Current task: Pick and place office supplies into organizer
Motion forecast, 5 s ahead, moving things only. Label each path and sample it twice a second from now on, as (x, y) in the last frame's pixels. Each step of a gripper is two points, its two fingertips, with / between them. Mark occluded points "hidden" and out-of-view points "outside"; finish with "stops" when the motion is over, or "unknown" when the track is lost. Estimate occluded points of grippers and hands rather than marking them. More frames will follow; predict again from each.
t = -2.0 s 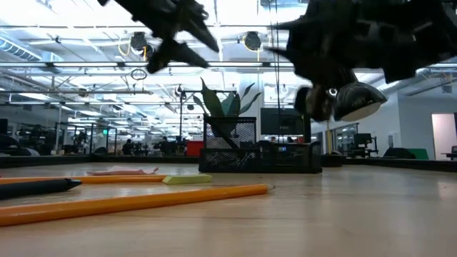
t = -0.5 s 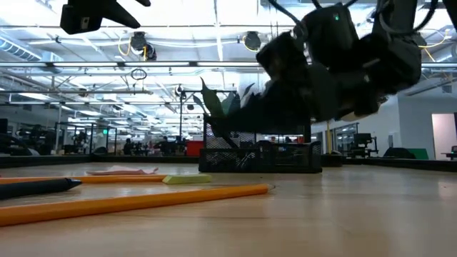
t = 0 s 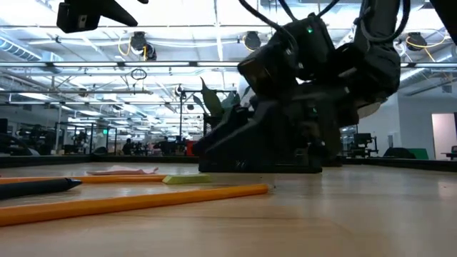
yellow eraser: (187, 179) (187, 179) (187, 179) (187, 179) (187, 179) (186, 179) (183, 178) (178, 155) (183, 129) (196, 131) (207, 131)
robot's right gripper: (198, 160)/(187, 155) (206, 179)/(192, 172) (201, 180)/(189, 174) (201, 185)/(191, 180) (183, 193)/(178, 188) (186, 199)/(184, 197) (177, 185)/(176, 185) (171, 161)/(170, 162) (177, 133)/(177, 135) (189, 132)/(190, 132) (199, 125)/(201, 125)

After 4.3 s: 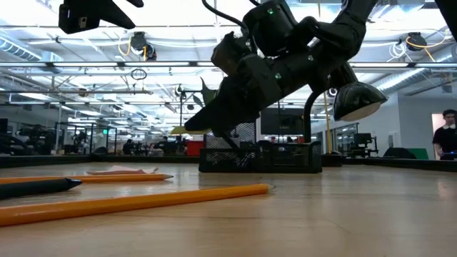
yellow eraser: (191, 131) (203, 131) (214, 131) (225, 131) (228, 143) (230, 152) (230, 154) stops
robot's right gripper: (184, 132)/(184, 134) (200, 137)/(201, 137) (213, 125)/(215, 125) (220, 133)/(223, 133) (222, 134)/(224, 134) (219, 133)/(226, 134) (205, 75)/(201, 92) (238, 99)/(220, 108) (242, 172)/(219, 166) (243, 211)/(219, 199) (243, 217)/(229, 209)

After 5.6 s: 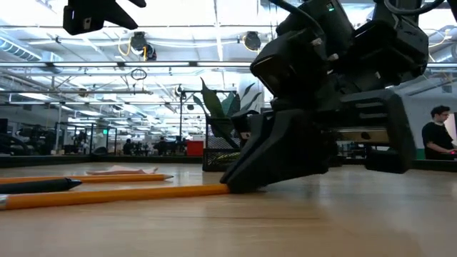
orange pencil: (126, 195) (122, 182) (126, 187) (133, 191) (133, 191) (133, 191) (133, 190) (135, 186) (153, 162) (183, 125) (212, 88)
black pen: (36, 188) (32, 187) (30, 185) (29, 185) (29, 185) (29, 185) (29, 185) (24, 184) stops
robot's left gripper: (138, 29)/(144, 7) (138, 29)/(143, 8) (136, 31)/(142, 10) (138, 34)/(144, 14) (141, 36)/(148, 17) (142, 37)/(149, 18) (142, 37)/(149, 18) (142, 38)/(149, 19) (141, 39)/(148, 20) (151, 39)/(158, 21) (155, 10)/outside
robot's right gripper: (221, 201)/(220, 200) (205, 172)/(205, 172) (204, 152)/(195, 151) (200, 196)/(186, 189) (200, 218)/(191, 207) (192, 215)/(188, 205) (198, 230)/(194, 220) (205, 244)/(205, 242) (190, 193)/(190, 193) (184, 137)/(184, 137) (216, 93)/(217, 93)

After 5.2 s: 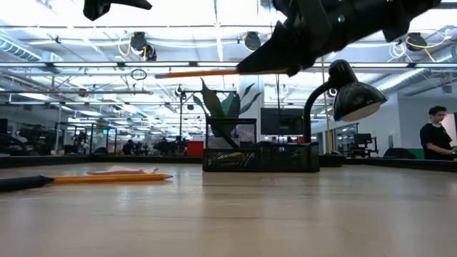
orange pencil: (224, 73) (251, 67) (258, 64) (257, 60) (252, 64) (253, 65) (259, 76) (261, 84) (262, 79) stops
robot's left gripper: (154, 8)/outside (154, 9)/outside (154, 9)/outside (152, 11)/outside (152, 12)/outside (152, 12)/outside (149, 13)/outside (147, 15)/outside stops
robot's right gripper: (235, 76)/(235, 77) (262, 61)/(262, 62) (265, 68)/(265, 69) (271, 61)/(271, 62) (259, 63)/(260, 64) (264, 63)/(264, 64) (266, 77)/(267, 78) stops

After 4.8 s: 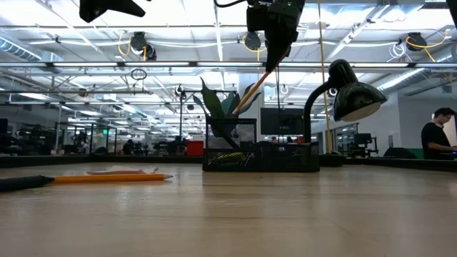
orange pencil: (261, 79) (258, 79) (249, 61) hidden hidden hidden hidden hidden hidden hidden hidden
robot's left gripper: (147, 15)/outside (155, 36)/(163, 22) (165, 52)/(178, 32) outside outside outside outside outside outside outside outside
robot's right gripper: (268, 75)/(268, 75) (265, 73)/(265, 74) (256, 57)/(256, 58) (242, 11)/(242, 12) outside outside outside outside outside outside outside

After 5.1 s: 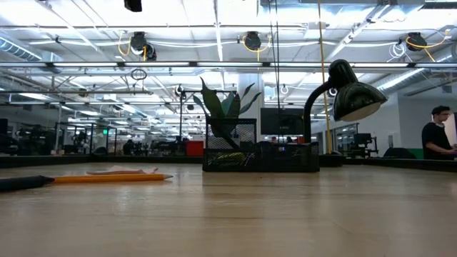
orange pencil: hidden hidden (194, 2) (200, 38) (207, 71) (216, 94) (219, 124) (216, 127) stops
robot's left gripper: outside outside outside (179, 32)/(179, 32) (206, 55)/(206, 54) (215, 81)/(216, 80) (223, 86)/(227, 80) (210, 25)/(213, 13) outside outside outside
robot's right gripper: outside outside outside outside/(263, 3) (264, 18)/(268, 29) outside/(267, 12) (265, 3)/(268, 16) outside/(264, 4) (270, 25)/(262, 40) (211, 70)/(206, 79) (166, 124)/(163, 129)

